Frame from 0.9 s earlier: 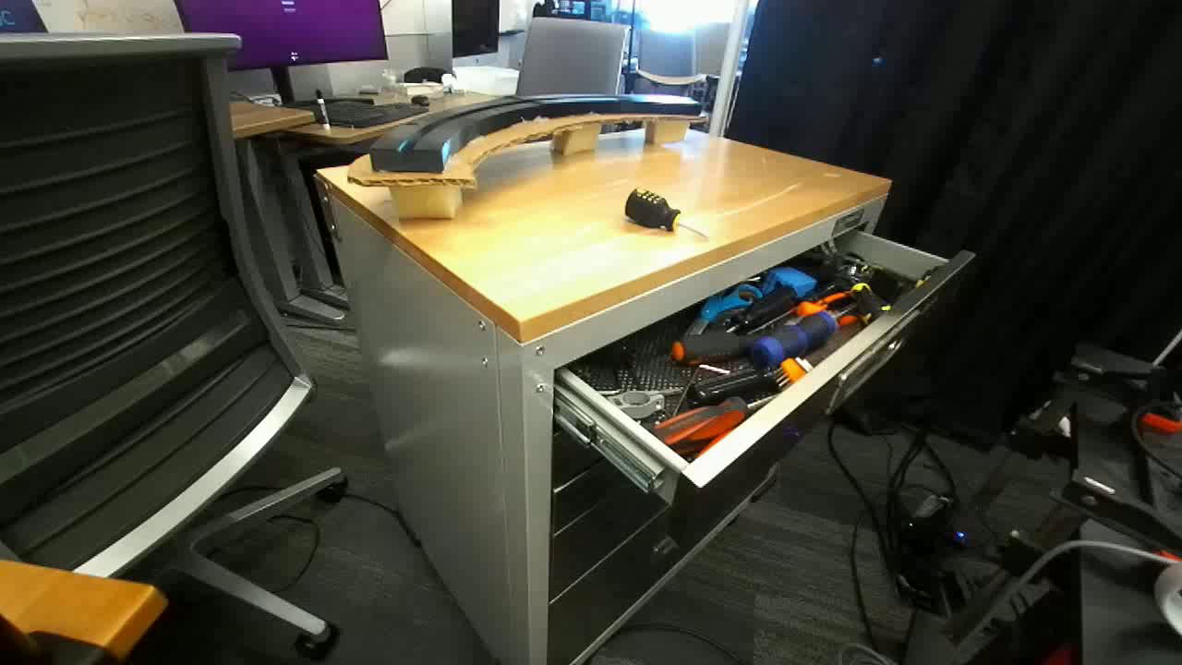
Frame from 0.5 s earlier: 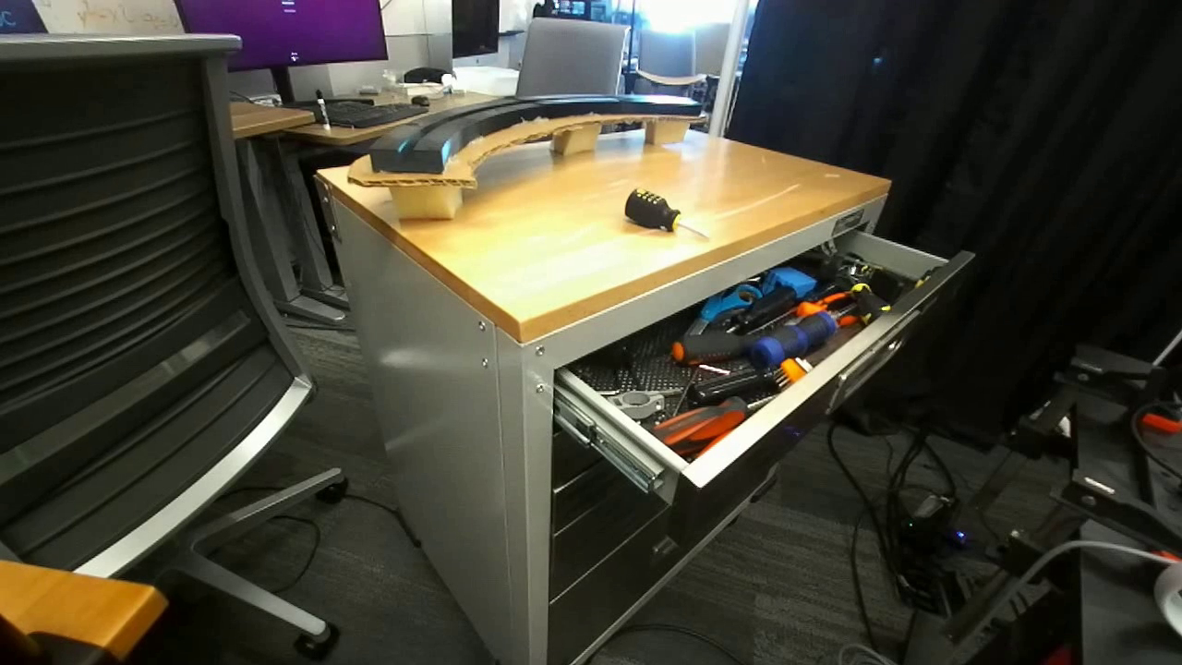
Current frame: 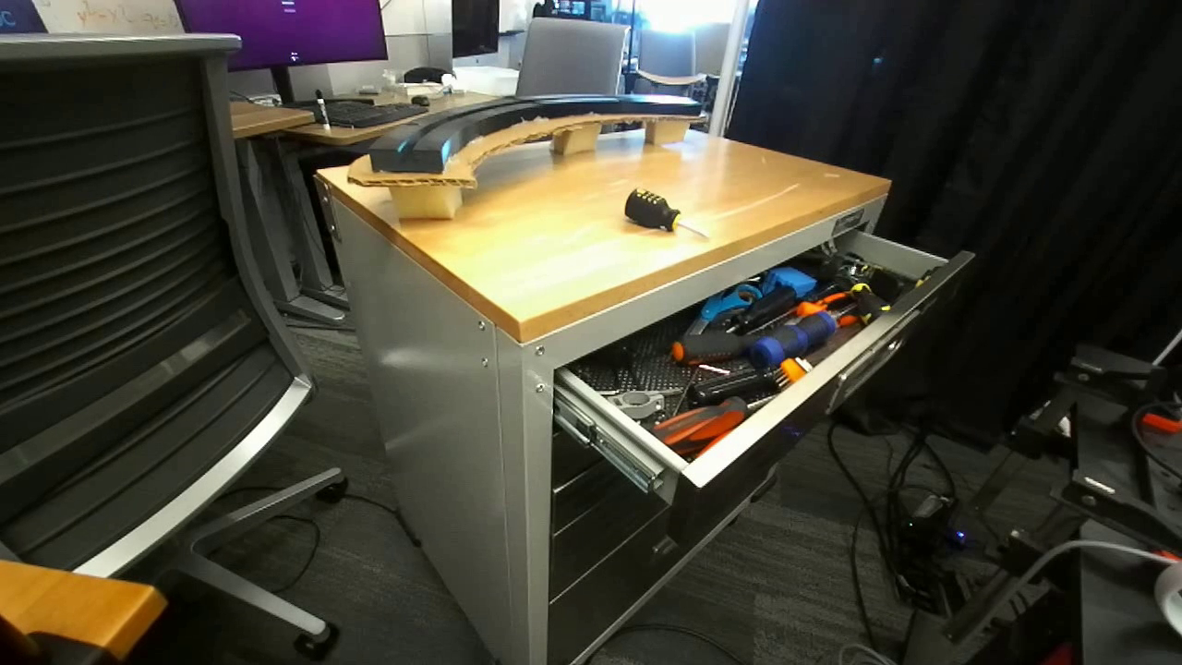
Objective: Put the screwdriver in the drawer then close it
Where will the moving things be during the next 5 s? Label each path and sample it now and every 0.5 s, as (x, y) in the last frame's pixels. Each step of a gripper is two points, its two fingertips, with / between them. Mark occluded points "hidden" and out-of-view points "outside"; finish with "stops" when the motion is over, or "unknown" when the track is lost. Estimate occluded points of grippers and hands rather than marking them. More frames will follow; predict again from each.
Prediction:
stubby black and yellow screwdriver: (658, 212) (658, 212) (658, 212) (658, 212) (658, 212) (671, 214) (825, 208) (794, 251) (726, 347) (717, 360) (717, 360)
gripper: outside (1025, 42)/(1079, 3) (784, 175)/(784, 187) (679, 169)/(651, 198) (672, 181)/(644, 208) (666, 209)/(654, 217) (809, 204)/(812, 207) (781, 242)/(786, 253) (759, 237)/(763, 273) (928, 265)/(956, 302) (930, 372)/(936, 393)

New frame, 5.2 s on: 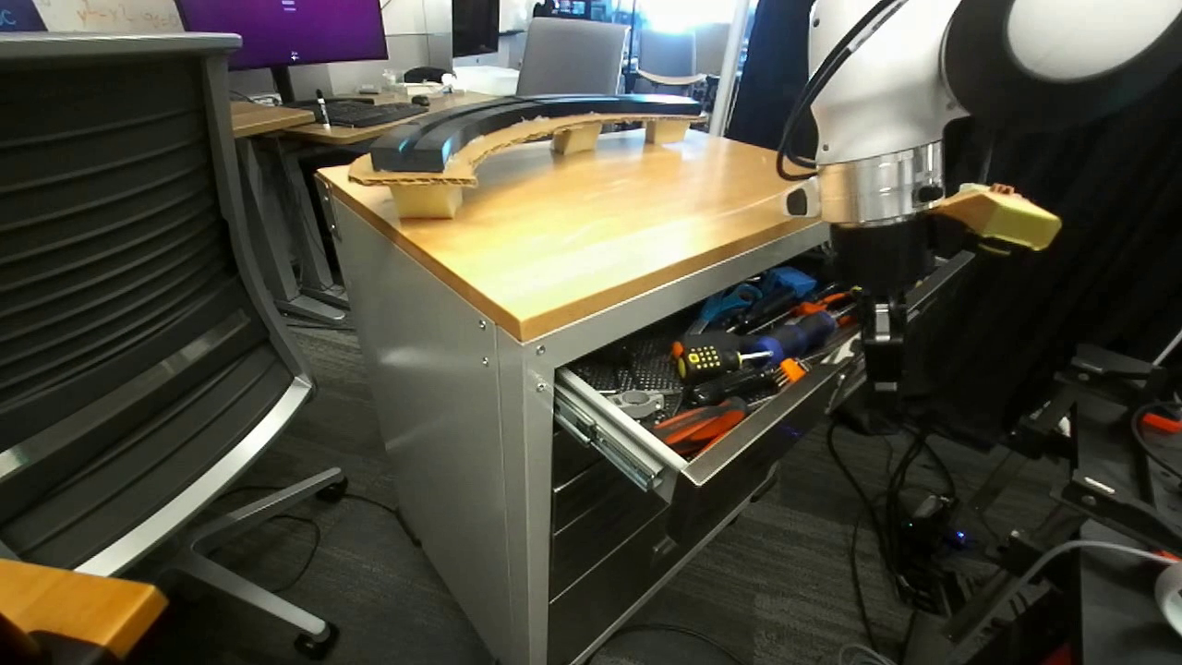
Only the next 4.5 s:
stubby black and yellow screwdriver: (717, 360) (673, 340) hidden hidden hidden hidden hidden hidden hidden hidden
metal tool drawer with black front: (765, 366) (738, 352) (719, 344) (713, 342) (713, 342) (713, 342) (713, 342) (712, 342) (704, 338) (700, 336)
gripper: (889, 399)/(889, 411) (783, 362)/(781, 365) (730, 336)/(728, 339) (708, 337)/(706, 342) (678, 323)/(677, 329) (737, 330)/(737, 335) (808, 367)/(809, 372) (738, 364)/(737, 369) (690, 345)/(688, 351) (680, 351)/(676, 365)

